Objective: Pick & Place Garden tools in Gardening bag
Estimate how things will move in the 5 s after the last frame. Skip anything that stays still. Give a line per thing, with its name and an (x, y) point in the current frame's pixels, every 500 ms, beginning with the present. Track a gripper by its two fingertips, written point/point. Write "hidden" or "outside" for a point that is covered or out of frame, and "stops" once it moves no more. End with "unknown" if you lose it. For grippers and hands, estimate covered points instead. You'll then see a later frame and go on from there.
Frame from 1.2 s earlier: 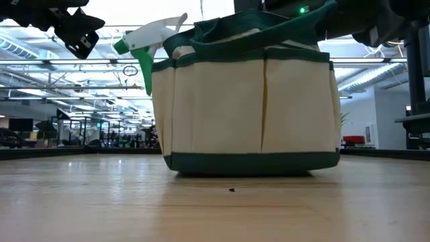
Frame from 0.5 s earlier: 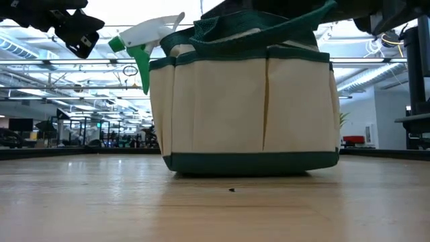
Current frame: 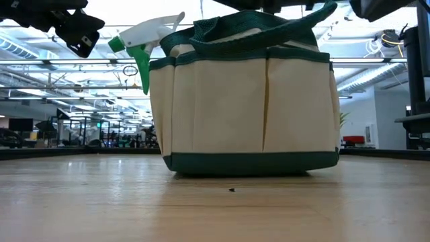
robot's left gripper: (102, 22)/(84, 2) (102, 22)/(84, 2) (103, 21)/(84, 1) outside (90, 0)/outside (101, 6)/outside (98, 36)/(84, 22) (91, 48)/(79, 37) (96, 61)/(85, 51) (97, 61)/(86, 52) (94, 60)/(82, 50)
robot's right gripper: outside/(209, 2) outside outside outside (324, 28)/(324, 28) (336, 33)/(336, 33) (345, 39)/(345, 39) (331, 76)/(331, 76) (333, 85)/(333, 85) (346, 58)/(346, 58) (332, 78)/(332, 78)

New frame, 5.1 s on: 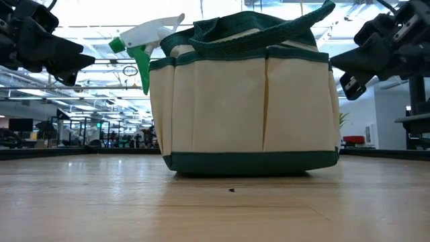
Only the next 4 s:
robot's right gripper: (330, 78)/(330, 78) (335, 60)/(335, 60) (335, 65)/(335, 65) (339, 46)/(339, 46) (344, 71)/(344, 71) (344, 74)/(344, 74) (344, 68)/(344, 68) stops

